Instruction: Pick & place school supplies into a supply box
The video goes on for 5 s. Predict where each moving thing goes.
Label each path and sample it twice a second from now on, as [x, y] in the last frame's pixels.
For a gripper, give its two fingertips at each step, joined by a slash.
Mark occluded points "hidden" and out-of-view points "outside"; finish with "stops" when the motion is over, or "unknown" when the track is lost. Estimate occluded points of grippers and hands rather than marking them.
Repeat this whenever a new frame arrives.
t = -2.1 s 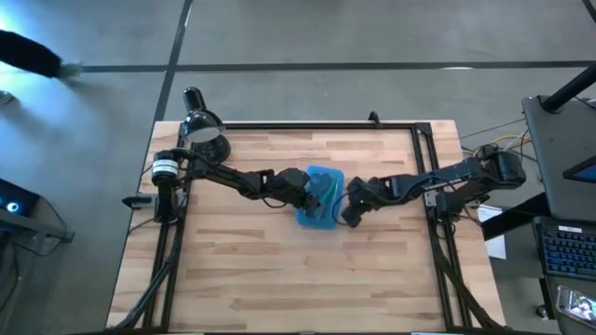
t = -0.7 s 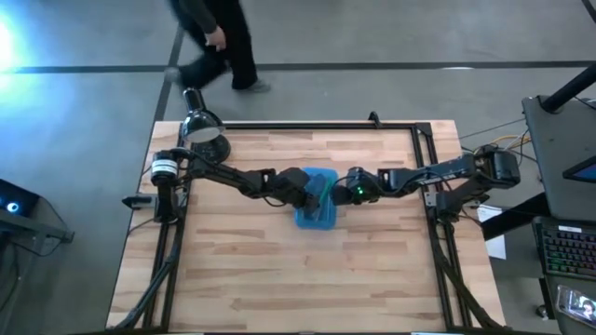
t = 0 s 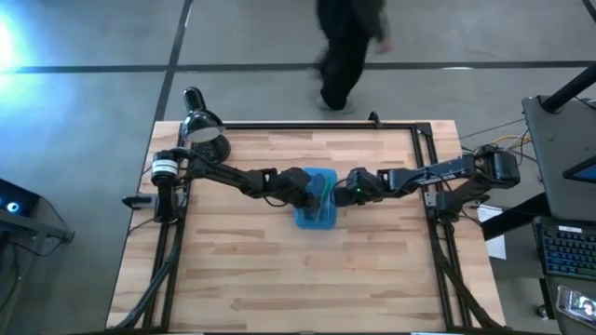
robot's left gripper: [318, 205]/[318, 205] [318, 205]/[318, 205] [318, 206]/[318, 206] [317, 207]/[317, 207] [316, 208]/[316, 208] [317, 207]/[317, 207] [320, 201]/[320, 201] [318, 197]/[318, 197] [308, 193]/[308, 193] [308, 183]/[308, 183] [283, 173]/[283, 173]
robot's right gripper: [343, 199]/[344, 199] [337, 197]/[337, 197] [332, 196]/[332, 196] [330, 198]/[330, 198] [328, 201]/[328, 201] [327, 202]/[327, 202] [338, 201]/[339, 201] [336, 185]/[336, 185] [326, 196]/[326, 196] [332, 166]/[332, 166] [362, 165]/[363, 165]

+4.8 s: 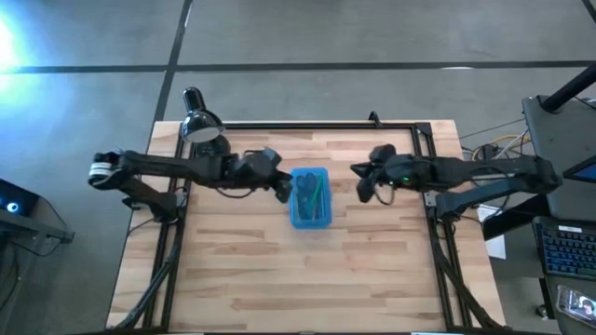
robot's left gripper: [292, 174]/[292, 174] [277, 176]/[277, 177] [289, 200]/[289, 200] [253, 174]/[253, 175] [242, 187]/[242, 187] [240, 202]/[240, 202] [235, 197]/[235, 197] stops
robot's right gripper: [350, 167]/[350, 167] [383, 158]/[383, 158] [367, 196]/[367, 196] [396, 182]/[396, 182] [400, 176]/[400, 176] [397, 179]/[397, 179] [382, 180]/[382, 180] [382, 172]/[382, 172] stops

